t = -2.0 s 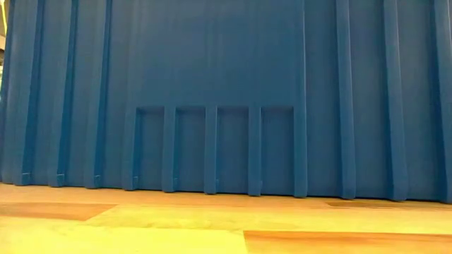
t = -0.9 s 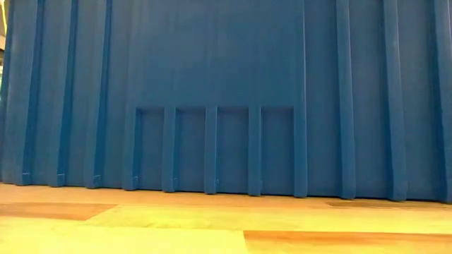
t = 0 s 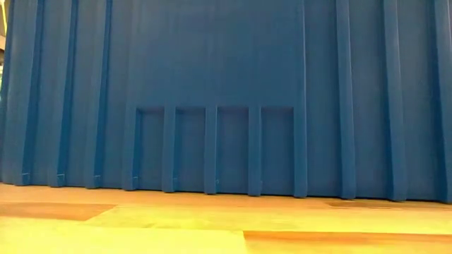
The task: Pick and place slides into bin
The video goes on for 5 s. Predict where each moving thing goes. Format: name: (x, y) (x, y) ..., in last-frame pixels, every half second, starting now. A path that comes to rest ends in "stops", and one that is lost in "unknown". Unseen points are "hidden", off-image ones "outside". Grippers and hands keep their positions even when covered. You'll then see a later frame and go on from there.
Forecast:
blue ribbed plastic bin: (218, 94) (218, 94) (218, 94) (218, 94) (218, 94) (218, 94) (218, 94) (218, 94) (222, 94) (243, 94) (243, 94)

